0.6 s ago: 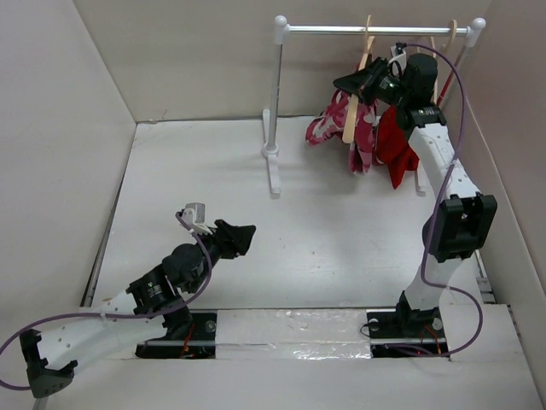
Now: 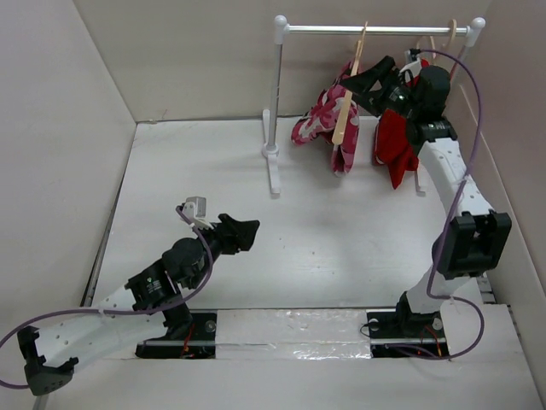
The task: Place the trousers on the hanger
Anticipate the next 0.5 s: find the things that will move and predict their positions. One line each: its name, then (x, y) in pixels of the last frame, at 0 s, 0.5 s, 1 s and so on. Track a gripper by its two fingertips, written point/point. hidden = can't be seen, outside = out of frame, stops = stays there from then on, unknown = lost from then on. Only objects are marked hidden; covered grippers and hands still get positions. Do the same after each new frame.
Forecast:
robot's left gripper: (237, 222)/(258, 221) (224, 207)/(246, 206)
robot's right gripper: (341, 82)/(350, 96) (370, 162)/(385, 158)

